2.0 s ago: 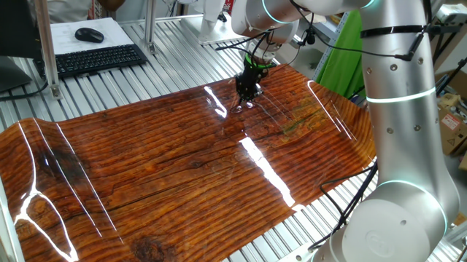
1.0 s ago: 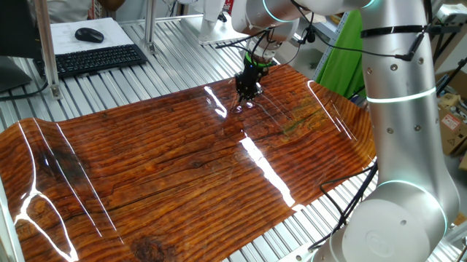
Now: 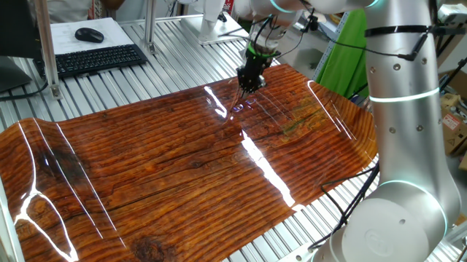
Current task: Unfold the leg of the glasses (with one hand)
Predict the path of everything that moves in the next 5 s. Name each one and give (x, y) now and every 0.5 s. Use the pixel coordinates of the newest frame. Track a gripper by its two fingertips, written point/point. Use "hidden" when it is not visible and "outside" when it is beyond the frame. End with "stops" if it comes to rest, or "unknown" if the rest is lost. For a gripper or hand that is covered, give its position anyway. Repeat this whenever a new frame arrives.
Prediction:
red-framed glasses: (243, 104) (245, 100) (247, 97) (249, 97) (249, 98) (243, 101) (240, 104) (241, 105) (244, 108) stops
gripper: (244, 96)/(244, 96) (247, 91)/(248, 91) (247, 85)/(248, 85) (251, 83)/(251, 83) (247, 81)/(248, 81) (242, 85)/(242, 85) (239, 89)/(239, 89) (238, 87)/(239, 88) (237, 87)/(241, 90) (237, 89)/(242, 92) (239, 95)/(244, 98)

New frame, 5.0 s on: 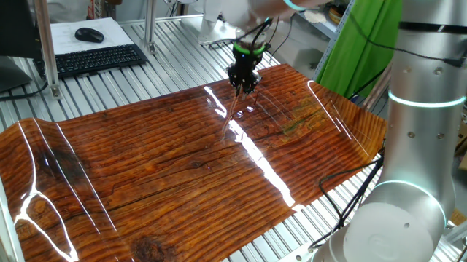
red-framed glasses: (244, 108) (244, 109) (244, 109) (244, 110) (243, 111) (241, 114) (238, 117) (239, 117) (239, 117) (237, 115) (236, 112)
gripper: (239, 95)/(243, 97) (245, 96)/(249, 99) (244, 100)/(249, 102) (246, 101)/(251, 104) (246, 103)/(250, 105) (246, 103)/(250, 105) (246, 104)/(250, 106) (247, 104)/(251, 106) (247, 104)/(251, 106) (248, 104)/(248, 104) (247, 99)/(247, 99)

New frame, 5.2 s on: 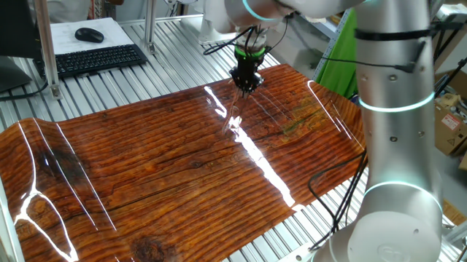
gripper: (246, 95)/(246, 95) (244, 92)/(245, 92) (247, 88)/(247, 88) (245, 87)/(245, 87) (244, 86)/(244, 86) (242, 87)/(243, 88) stops

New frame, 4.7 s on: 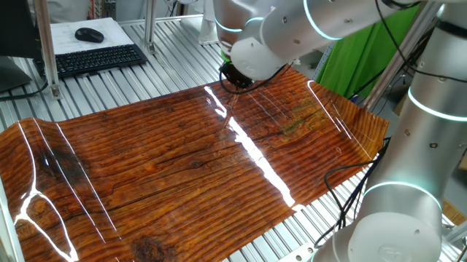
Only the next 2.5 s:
red-framed glasses: (230, 111) (230, 112) (229, 115) (228, 119) (227, 127) (226, 129)

